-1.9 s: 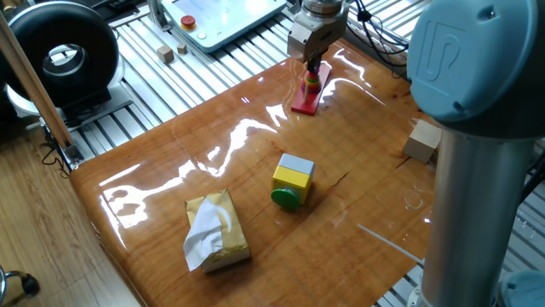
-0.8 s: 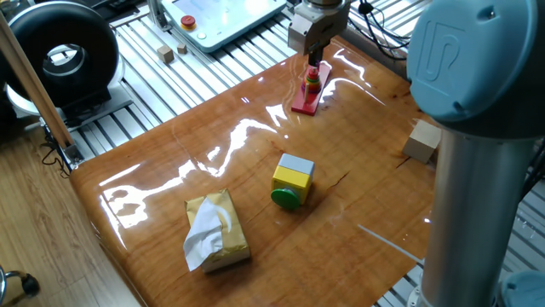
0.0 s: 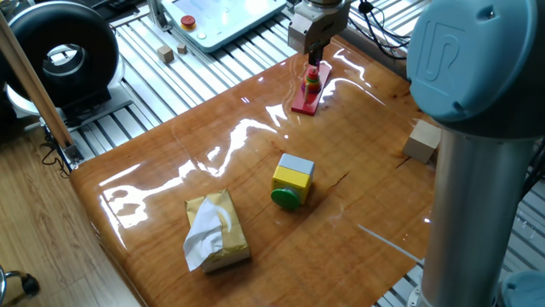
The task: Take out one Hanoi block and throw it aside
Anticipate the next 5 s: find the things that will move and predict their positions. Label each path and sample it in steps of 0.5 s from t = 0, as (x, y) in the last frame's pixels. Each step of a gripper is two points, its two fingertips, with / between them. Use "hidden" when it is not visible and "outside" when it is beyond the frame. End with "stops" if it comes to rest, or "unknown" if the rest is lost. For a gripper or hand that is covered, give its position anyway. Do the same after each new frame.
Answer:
small purple Hanoi ring: (314, 62) (304, 54) (301, 52) (301, 52) (301, 52) (282, 59) (278, 61) stops
robot gripper: (312, 65)/(318, 61) (300, 56)/(308, 52) (297, 55)/(304, 50) (296, 55)/(304, 50) (296, 55)/(304, 50) (278, 61)/(286, 56) (273, 62)/(282, 58) stops

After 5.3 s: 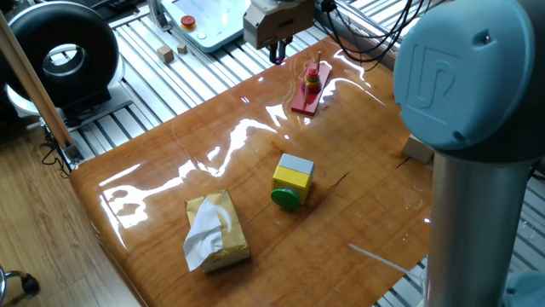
small purple Hanoi ring: (278, 61) (264, 75) (251, 90) (243, 100) (243, 103) stops
robot gripper: (273, 62)/(282, 58) (260, 77)/(268, 73) (246, 92)/(255, 88) (238, 103)/(247, 98) (238, 105)/(247, 100) (239, 106)/(248, 102) (239, 106)/(248, 102) (239, 106)/(248, 102) (235, 105)/(250, 98) (235, 99)/(252, 92) (238, 89)/(256, 82)

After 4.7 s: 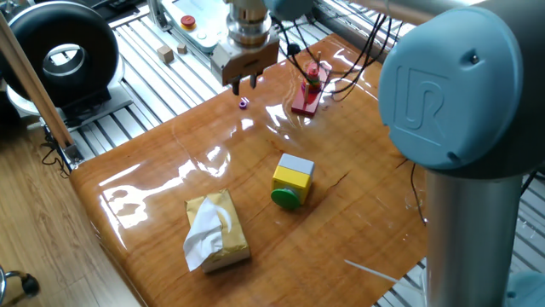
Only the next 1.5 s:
robot gripper: (236, 95)/(254, 88) (240, 85)/(257, 78) (246, 75)/(260, 69) (247, 73)/(261, 67)

